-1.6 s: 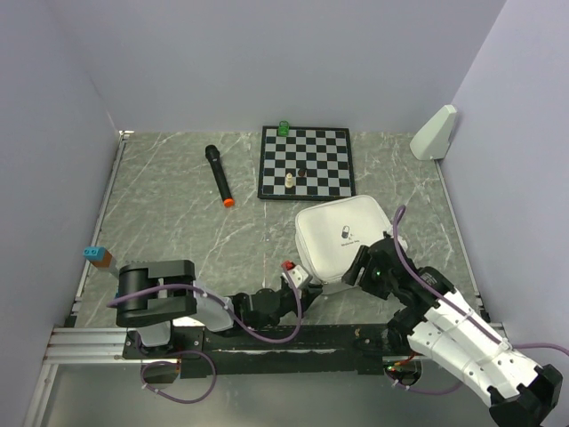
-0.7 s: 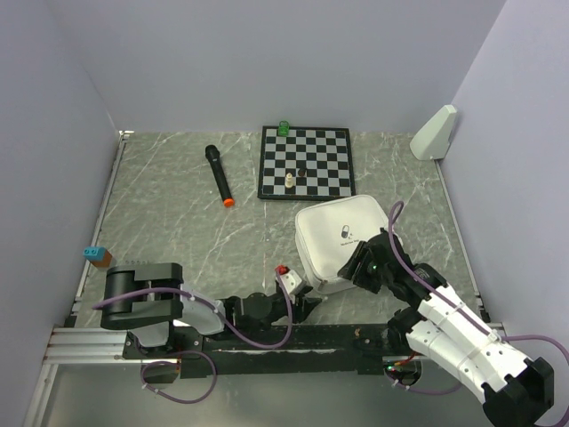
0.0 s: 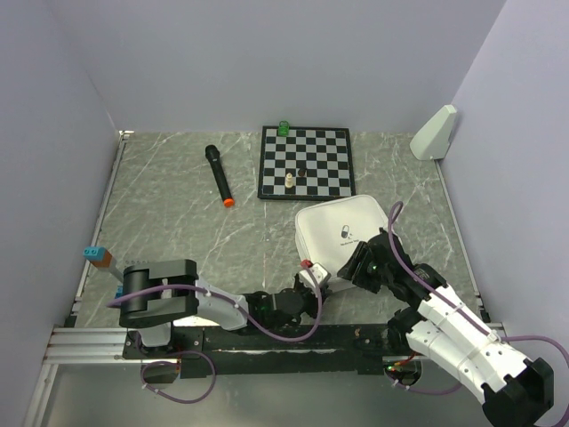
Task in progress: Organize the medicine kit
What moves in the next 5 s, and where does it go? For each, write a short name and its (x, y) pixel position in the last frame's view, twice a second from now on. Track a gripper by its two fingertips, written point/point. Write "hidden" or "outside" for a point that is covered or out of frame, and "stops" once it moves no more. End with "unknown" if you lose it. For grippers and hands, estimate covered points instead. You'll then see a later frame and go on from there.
robot's left gripper: (328, 287)/(331, 290) (326, 287)/(326, 287) (317, 287)/(317, 287) (309, 285)/(310, 285) (301, 273)/(327, 286) (306, 284)/(329, 295) (312, 283)/(326, 287) (313, 283)/(317, 284) (315, 284)/(315, 284) (308, 283)/(308, 284) (304, 283)/(313, 285)

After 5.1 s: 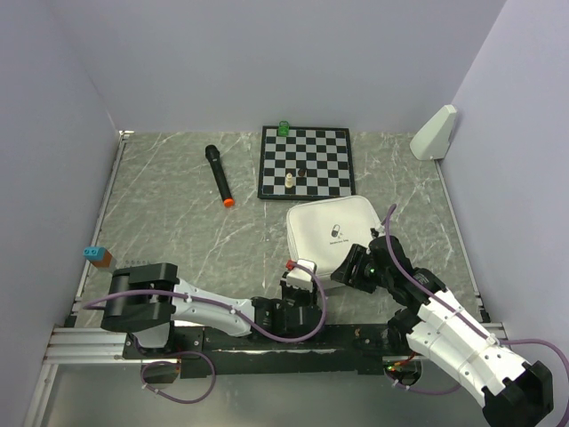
robot's left gripper: (304, 282)/(316, 286) (308, 284)/(309, 285) (302, 282)/(314, 285) (303, 279)/(313, 281) (302, 281)/(307, 282) (301, 281)/(304, 282) (295, 283)/(297, 283) (294, 283)/(296, 283) (294, 283)/(296, 284) (270, 286)/(270, 286) (263, 282)/(271, 282)
robot's right gripper: (332, 277)/(346, 282) (332, 276)/(346, 281) (332, 276)/(346, 281) (332, 276)/(346, 281) (332, 276)/(346, 281) (332, 276)/(346, 282) (329, 276)/(344, 283) (329, 271)/(344, 281) (337, 271)/(337, 271) (345, 270)/(345, 270) (345, 268)/(355, 274)

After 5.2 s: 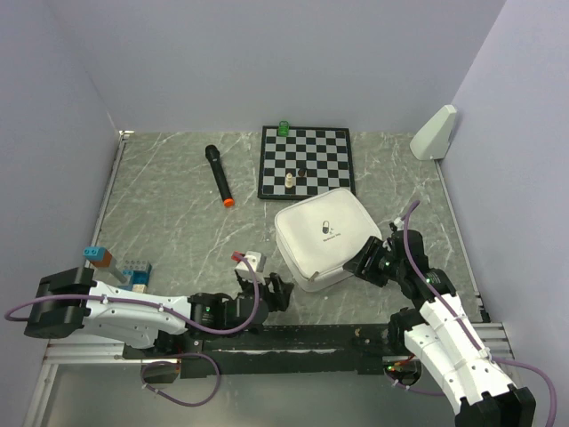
robot's left gripper: (271, 279)/(292, 283) (310, 273)/(324, 281) (309, 270)/(320, 277) (314, 274)/(315, 275) (315, 273)/(315, 273) (314, 274)/(314, 274) (305, 275)/(305, 275) (279, 273)/(279, 273) (295, 279)/(312, 288) (305, 280)/(315, 284) (305, 279)/(307, 280)
robot's right gripper: (344, 266)/(356, 273) (343, 266)/(354, 272) (343, 267)/(354, 273) (343, 268)/(354, 274) (342, 268)/(354, 274) (339, 266)/(348, 272) (344, 269)/(344, 269) (346, 267)/(346, 267) (347, 264)/(353, 268) stops

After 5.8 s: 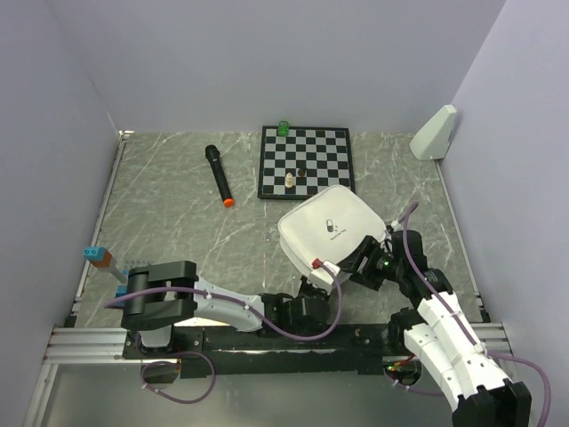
robot's left gripper: (326, 286)/(328, 287) (339, 287)/(339, 287) (332, 287)/(332, 287) (323, 288)/(323, 288) (296, 271)/(296, 271) (275, 254)/(275, 254) (273, 262)/(273, 262) (299, 274)/(299, 274) (321, 282)/(321, 282) (330, 285)/(330, 285) (320, 284)/(320, 284)
robot's right gripper: (337, 266)/(350, 276) (340, 275)/(344, 278) (340, 276)/(340, 276) (336, 276)/(336, 276) (338, 276)/(338, 276) (346, 273)/(347, 274) (336, 269)/(352, 280) (336, 278)/(348, 290) (338, 267)/(350, 282) (342, 270)/(345, 274) (343, 273)/(343, 273)

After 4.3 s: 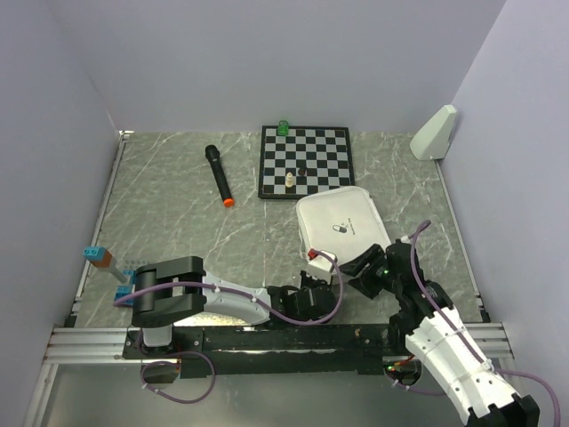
white medicine kit case: (343, 234) (341, 233) (333, 233) (318, 230) (315, 231) (324, 240) (327, 244) (325, 242) (324, 240) (324, 241) (328, 242)
robot's left gripper: (329, 284)/(329, 284) (326, 284)/(326, 284) (315, 284)/(315, 284) (303, 282)/(303, 282) (289, 274)/(289, 274) (314, 295)/(314, 295) (323, 299)/(323, 299) (315, 296)/(315, 296) (312, 286)/(312, 286) (299, 276)/(299, 276) (288, 273)/(288, 273)
robot's right gripper: (340, 269)/(349, 282) (343, 272)/(343, 272) (342, 272)/(342, 272) (333, 268)/(339, 272) (324, 271)/(337, 282) (324, 273)/(337, 285) (335, 288)/(335, 288) (332, 287)/(332, 287) (329, 280)/(329, 281) (330, 281)/(334, 285) (328, 285)/(339, 295)

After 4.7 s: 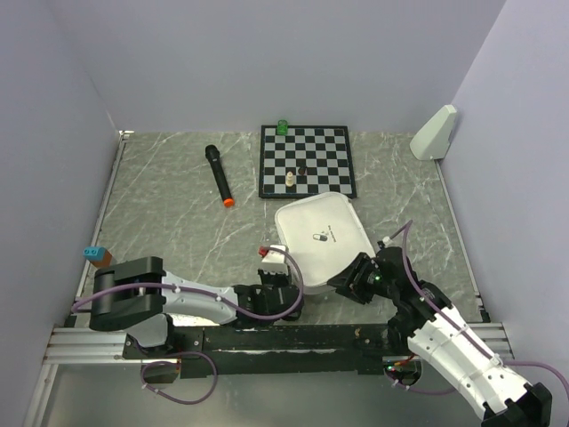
white medicine kit case: (324, 242) (330, 243) (336, 243) (342, 243) (342, 242) (340, 242) (338, 241) (335, 240) (331, 238) (318, 240) (317, 240)
robot's left gripper: (289, 273)/(289, 273) (292, 275)/(292, 275) (339, 291)/(339, 291) (346, 292)/(346, 292) (344, 292)/(344, 292) (340, 290)/(340, 290) (333, 287)/(333, 287) (305, 272)/(305, 272) (280, 254)/(280, 254) (271, 267)/(271, 267) (287, 289)/(287, 289)
robot's right gripper: (328, 283)/(336, 291) (328, 285)/(339, 295) (342, 283)/(356, 294) (346, 285)/(357, 296) (352, 288)/(353, 290) (353, 281)/(360, 291) (356, 285)/(356, 285) (356, 285)/(356, 285) (351, 280)/(351, 280) (348, 277)/(348, 277) (360, 269)/(360, 269)

